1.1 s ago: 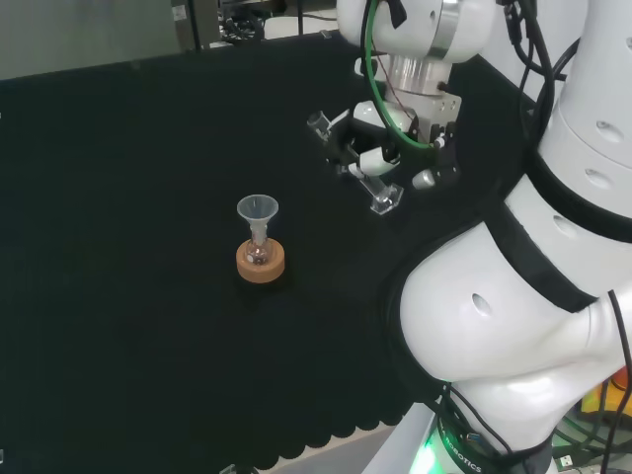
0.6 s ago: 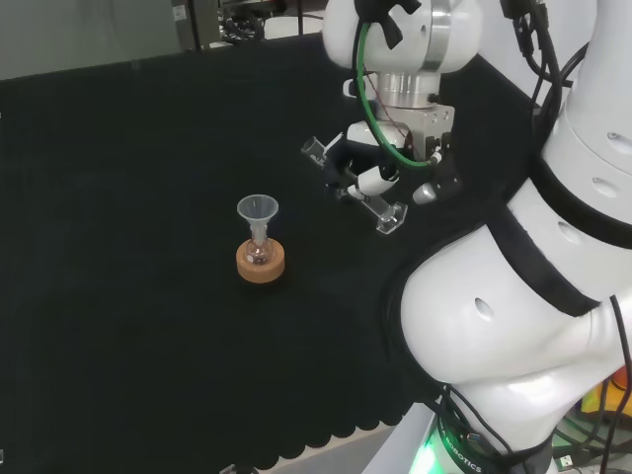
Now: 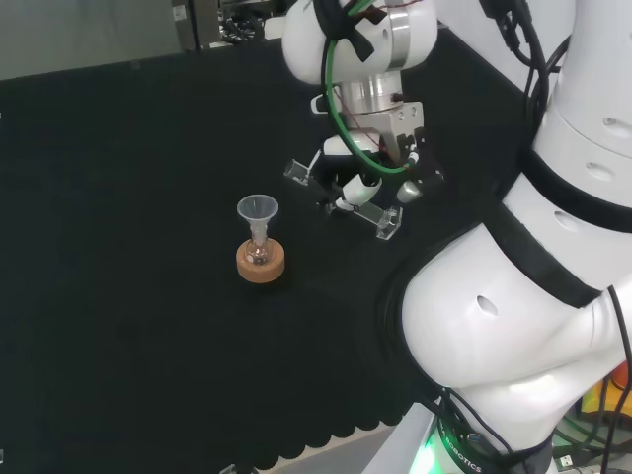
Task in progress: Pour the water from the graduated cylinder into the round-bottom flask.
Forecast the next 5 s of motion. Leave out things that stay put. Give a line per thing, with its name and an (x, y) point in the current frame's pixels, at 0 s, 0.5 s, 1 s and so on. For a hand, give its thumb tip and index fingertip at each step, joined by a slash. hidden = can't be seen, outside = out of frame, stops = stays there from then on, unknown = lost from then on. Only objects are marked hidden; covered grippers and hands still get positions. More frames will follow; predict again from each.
clear glass graduated cylinder: (343, 199) (334, 206) (332, 208) (334, 205) (333, 202) (330, 199) (327, 196) (327, 193) (328, 191) (329, 190) (332, 188)
white and black robot hand: (328, 207)/(309, 183) (320, 215)/(301, 192) (318, 218)/(298, 196) (320, 217)/(299, 197) (318, 216)/(296, 198) (315, 214)/(292, 198) (313, 212)/(288, 198) (313, 210)/(288, 196) (314, 209)/(289, 196) (316, 208)/(291, 195) (319, 207)/(294, 194)

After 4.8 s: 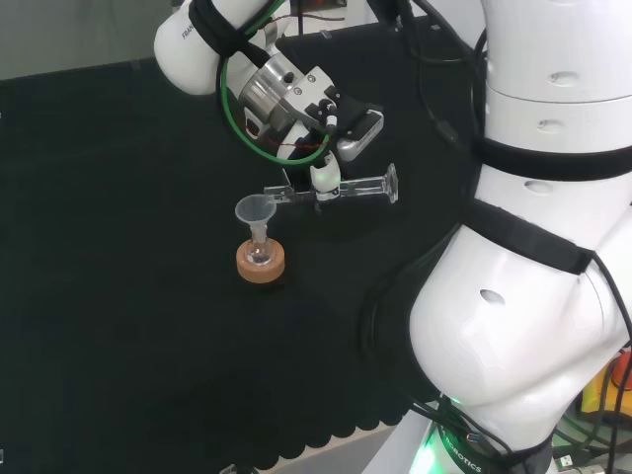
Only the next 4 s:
clear glass graduated cylinder: (331, 189) (334, 186) (336, 184) (335, 183) (334, 183) (328, 183) (314, 186) (314, 177) (318, 165)
white and black robot hand: (318, 207)/(293, 195) (321, 205)/(295, 193) (323, 203)/(297, 192) (322, 203)/(296, 192) (321, 203)/(295, 192) (315, 202)/(291, 191) (301, 203)/(277, 189) (299, 192)/(277, 174) (302, 177)/(282, 156)

